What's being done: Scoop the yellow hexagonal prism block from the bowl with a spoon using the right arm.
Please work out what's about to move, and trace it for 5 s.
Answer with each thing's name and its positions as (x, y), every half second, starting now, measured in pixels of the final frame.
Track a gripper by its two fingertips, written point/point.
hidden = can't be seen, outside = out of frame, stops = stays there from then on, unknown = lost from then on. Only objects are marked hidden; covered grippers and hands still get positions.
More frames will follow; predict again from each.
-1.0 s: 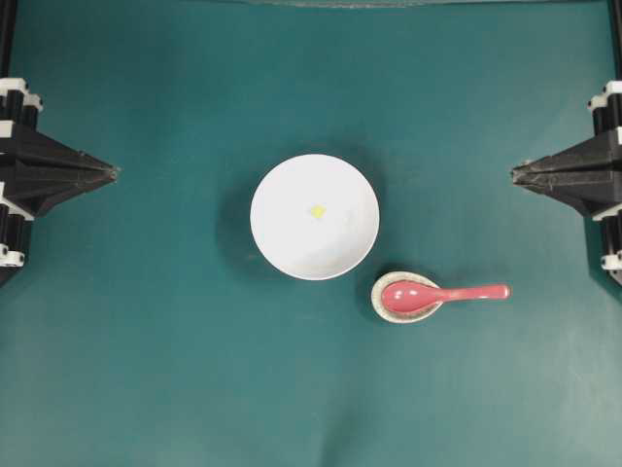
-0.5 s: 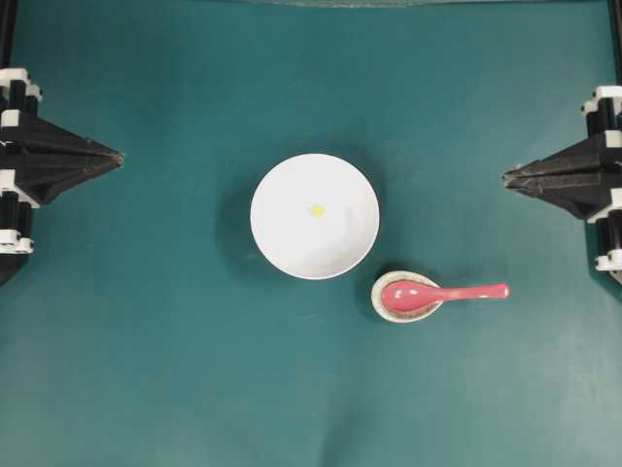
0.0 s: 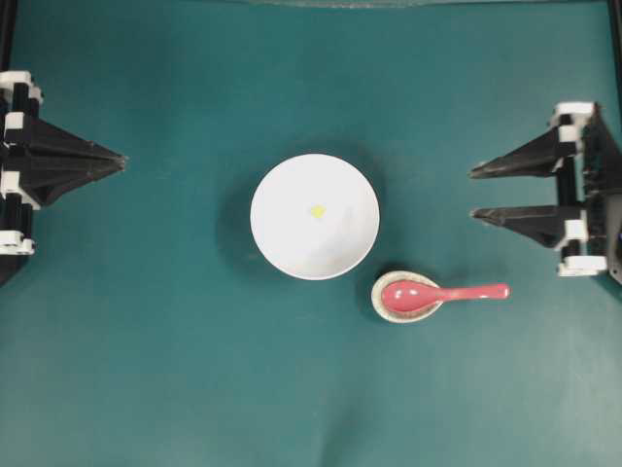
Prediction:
red spoon: (442, 295) (442, 295) (442, 295) (442, 295) (442, 295) (441, 295) (435, 296) (424, 281) (414, 265) (390, 229) (374, 201)
robot's left gripper: (119, 148)/(119, 158) (120, 149)/(120, 159) (121, 150)/(121, 160) (121, 150)/(121, 160) (122, 151)/(121, 161) (122, 151)/(121, 161) (122, 151)/(121, 161) (122, 151)/(121, 161) (122, 151)/(121, 161) (125, 156)/(125, 166) (127, 160)/(127, 170)
robot's right gripper: (482, 231)/(477, 163) (453, 279)/(445, 220) (451, 306)/(445, 250) (458, 320)/(452, 266) (460, 321)/(455, 268) (459, 321)/(454, 270) (452, 317)/(448, 283) (448, 318)/(443, 283) (430, 283)/(429, 247) (408, 242)/(410, 207) (389, 213)/(392, 179)

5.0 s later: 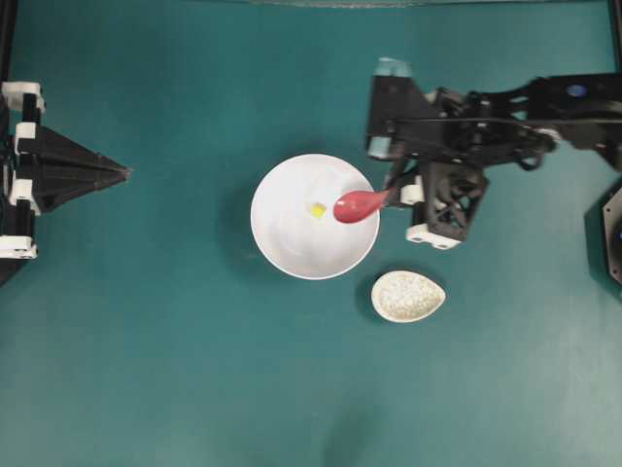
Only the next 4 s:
red spoon: (374, 200) (362, 203) (349, 206) (333, 206) (314, 206) (306, 202) (310, 195) (323, 190) (335, 184)
yellow hexagonal block: (317, 210) (310, 210) (304, 209) (290, 209) (273, 210) (269, 205) (270, 197) (285, 191) (300, 184)
robot's right gripper: (388, 213)/(391, 179) (377, 219)/(380, 186) (365, 220)/(369, 189) (336, 214)/(341, 183) (318, 214)/(325, 183) (309, 211)/(316, 179) (321, 205)/(327, 171) (364, 201)/(368, 162) (364, 202)/(367, 163)

